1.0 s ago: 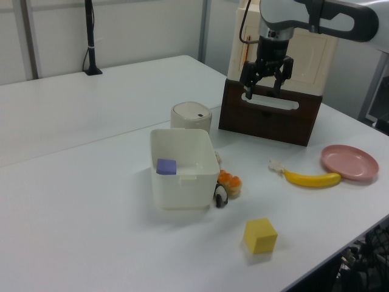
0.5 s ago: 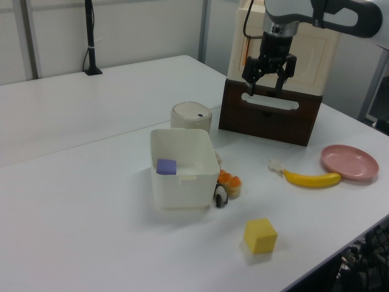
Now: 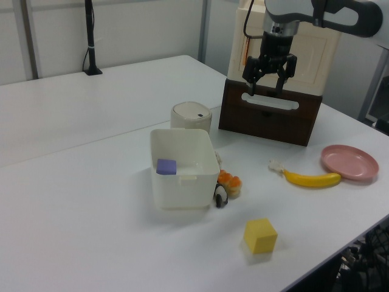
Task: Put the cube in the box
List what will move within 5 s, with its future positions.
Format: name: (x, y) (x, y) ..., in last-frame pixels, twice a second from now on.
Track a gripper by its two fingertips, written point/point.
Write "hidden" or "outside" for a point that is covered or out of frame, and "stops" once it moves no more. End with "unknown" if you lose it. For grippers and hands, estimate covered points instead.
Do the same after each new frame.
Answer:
gripper: (277, 92)/(252, 95) (277, 92)/(252, 95) (275, 93)/(250, 96) (267, 109)/(242, 112) (268, 129)/(244, 134) (270, 140)/(246, 146) (272, 163)/(248, 169) (271, 188)/(246, 194) (275, 200)/(251, 207) (278, 209)/(254, 217) (277, 217)/(253, 225)

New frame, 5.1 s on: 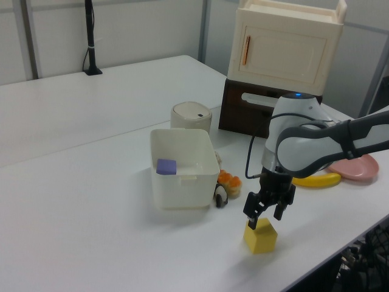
yellow cube: (260, 236) (261, 237) (261, 237) (248, 213) (229, 177) (214, 151) (196, 142) (193, 161) (187, 163) stops
gripper: (277, 219)/(253, 227) (276, 226)/(253, 235) (270, 232)/(255, 239) (258, 215)/(244, 221) (238, 175)/(223, 178) (224, 150)/(209, 154) (204, 141)/(190, 144) (203, 137)/(181, 142) (209, 134)/(185, 139) (247, 109)/(221, 112) (259, 102)/(233, 105)

